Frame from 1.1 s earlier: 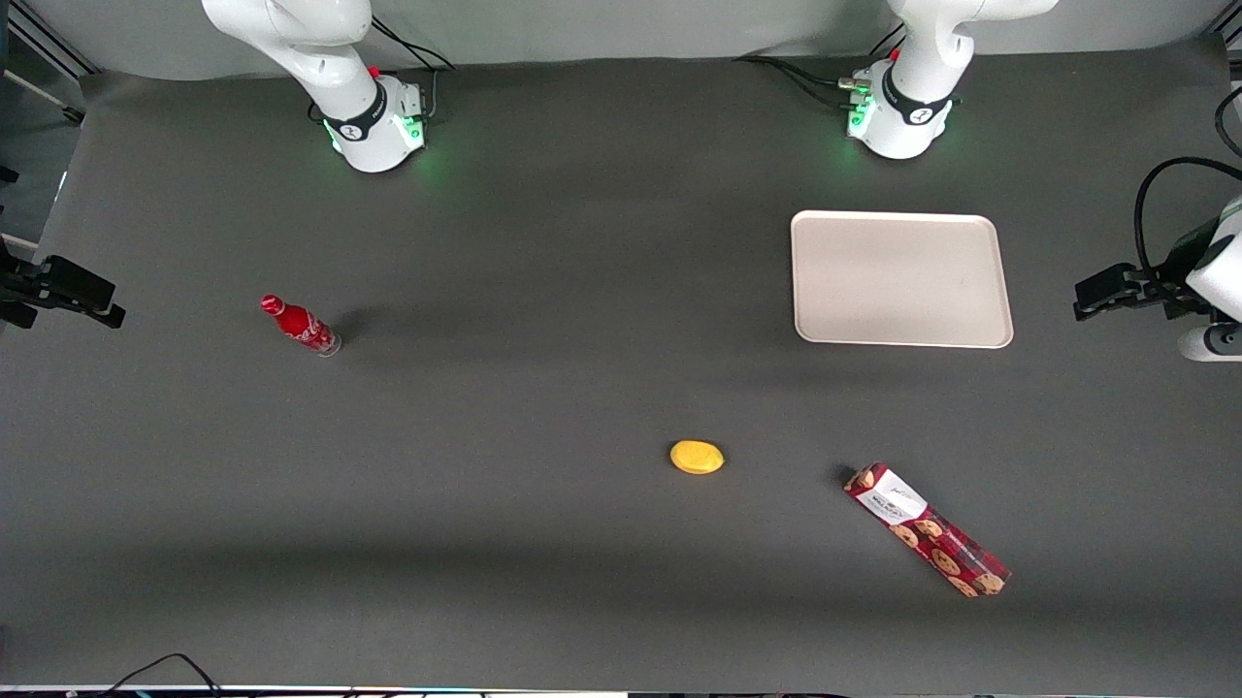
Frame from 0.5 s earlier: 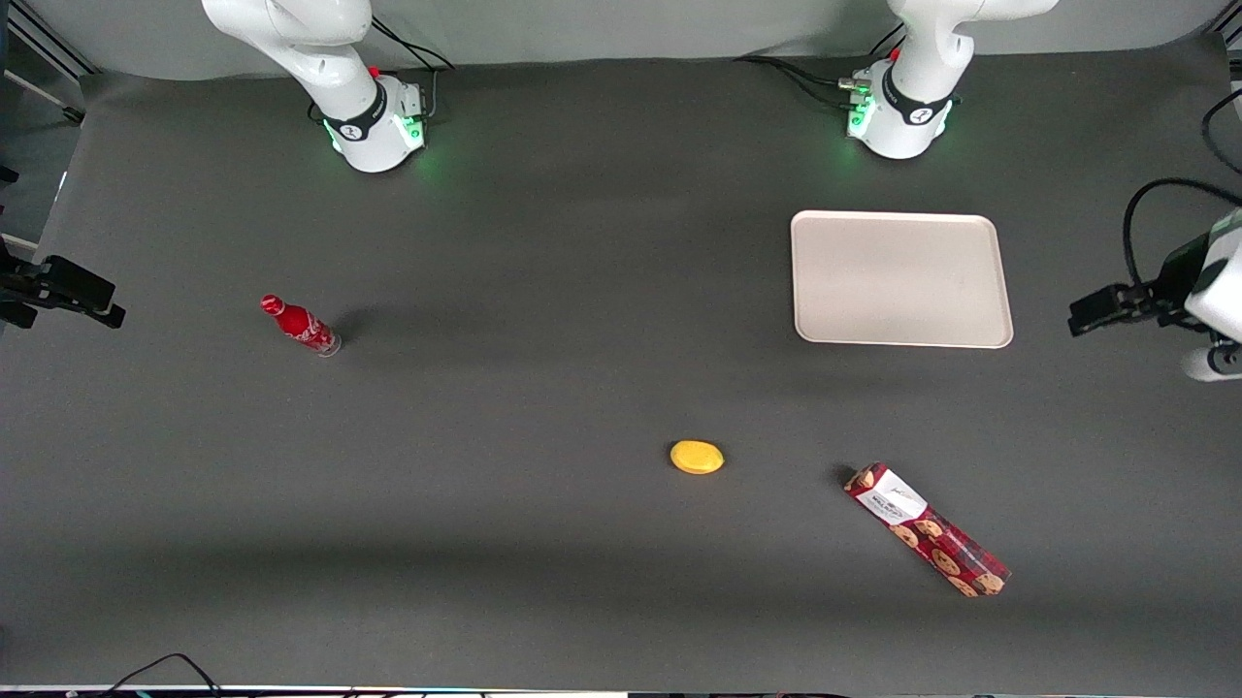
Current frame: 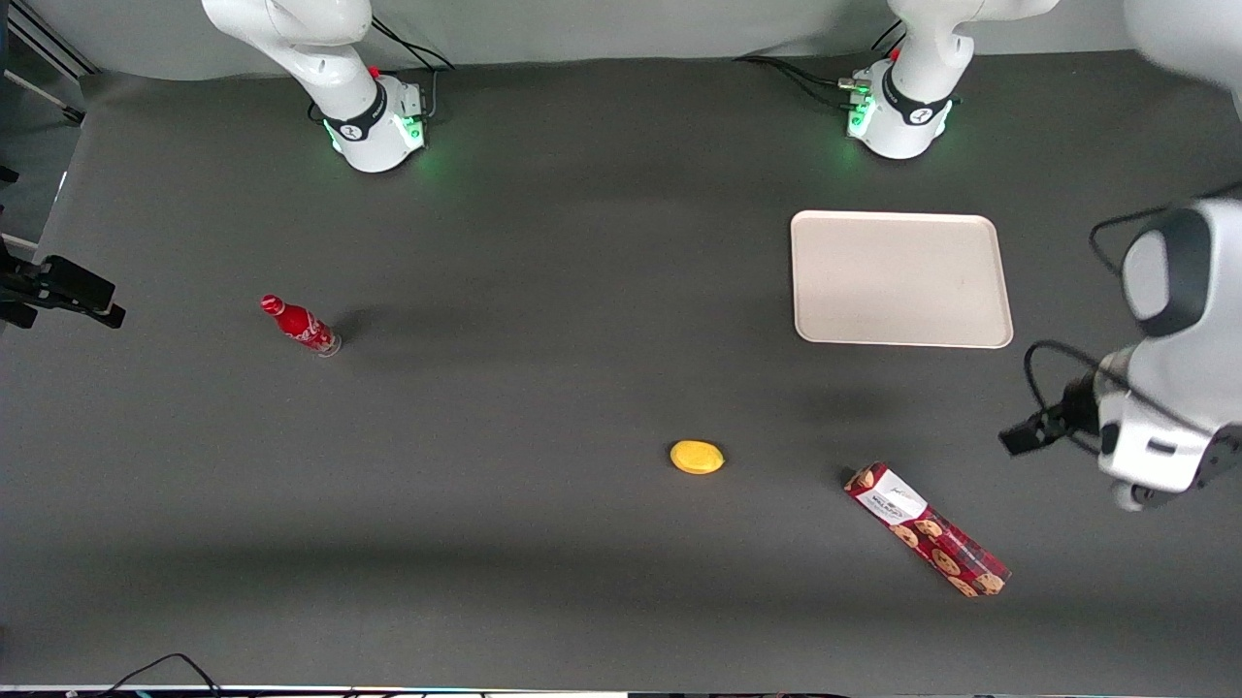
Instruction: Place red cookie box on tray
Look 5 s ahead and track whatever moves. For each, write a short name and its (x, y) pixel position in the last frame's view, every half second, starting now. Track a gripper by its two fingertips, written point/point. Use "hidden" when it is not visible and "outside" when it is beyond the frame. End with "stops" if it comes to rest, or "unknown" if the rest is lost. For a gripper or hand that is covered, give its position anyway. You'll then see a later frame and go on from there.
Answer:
red cookie box: (928, 529) (928, 529) (928, 529) (928, 529) (954, 517) (1036, 422) (1106, 293) (1068, 283) (1029, 274) (995, 267) (992, 275)
gripper: (1006, 438)/(1065, 407) (961, 545)/(1003, 508) (931, 559)/(967, 522) (928, 541)/(940, 529) (956, 528)/(960, 524) (1034, 436)/(1041, 432) (1098, 314)/(1107, 313) (1040, 272)/(1046, 272) (996, 268)/(1001, 269) (992, 279)/(998, 279) (986, 283)/(1022, 285)

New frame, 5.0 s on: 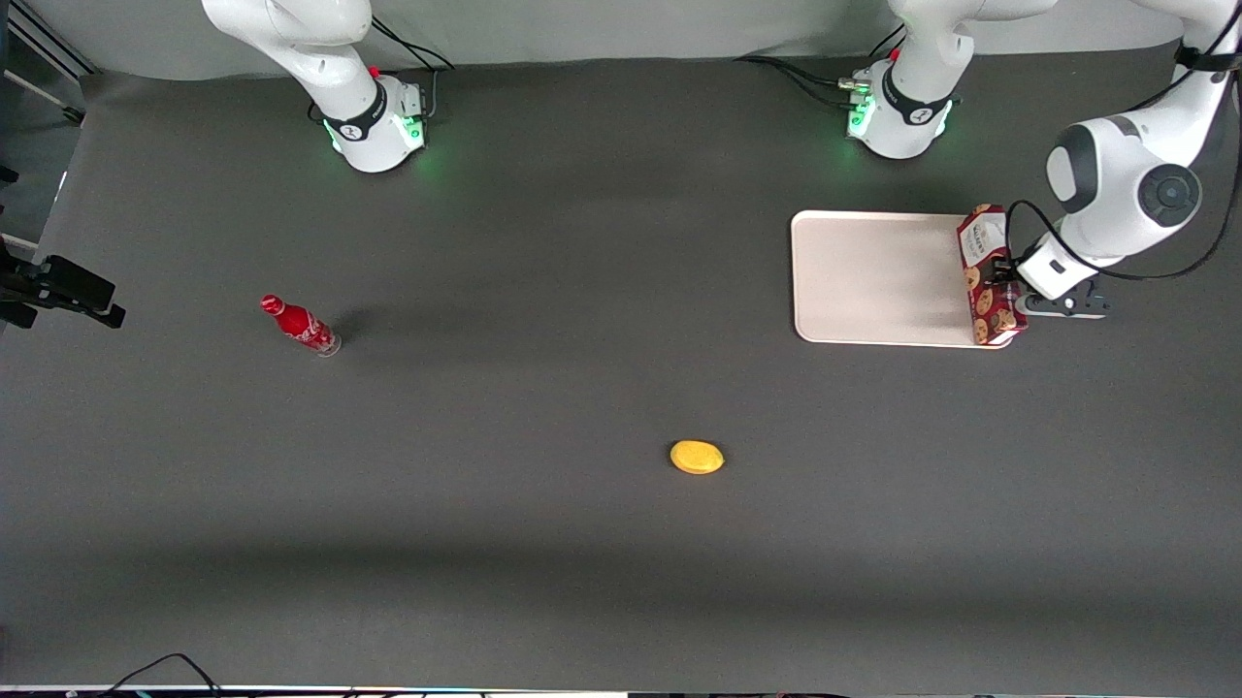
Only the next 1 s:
gripper: (987, 284)/(1026, 285) (1062, 283)/(1129, 286) (1088, 286)/(1173, 285)

